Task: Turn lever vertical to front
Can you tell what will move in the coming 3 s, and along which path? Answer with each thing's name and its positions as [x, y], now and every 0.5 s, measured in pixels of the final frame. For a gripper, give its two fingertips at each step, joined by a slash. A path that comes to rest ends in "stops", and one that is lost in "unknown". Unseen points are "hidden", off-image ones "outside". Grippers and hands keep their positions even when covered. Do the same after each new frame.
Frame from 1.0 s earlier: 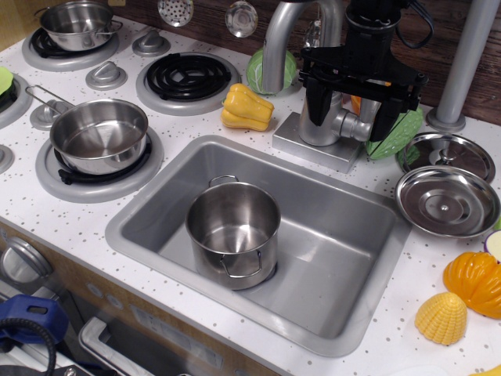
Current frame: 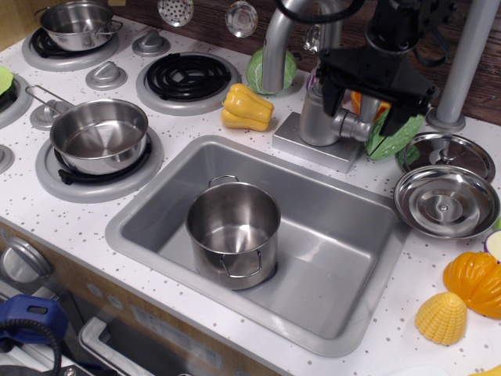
silver faucet lever: [369, 106] [369, 106] [369, 106] [365, 111] [359, 125] [354, 137] [351, 147]
black robot gripper: [328, 117]/[387, 136] [340, 105]/[389, 122] [351, 101]/[384, 112] [345, 117]/[378, 128] [337, 149]/[367, 155] [333, 166]/[362, 170] [329, 180]/[359, 185]

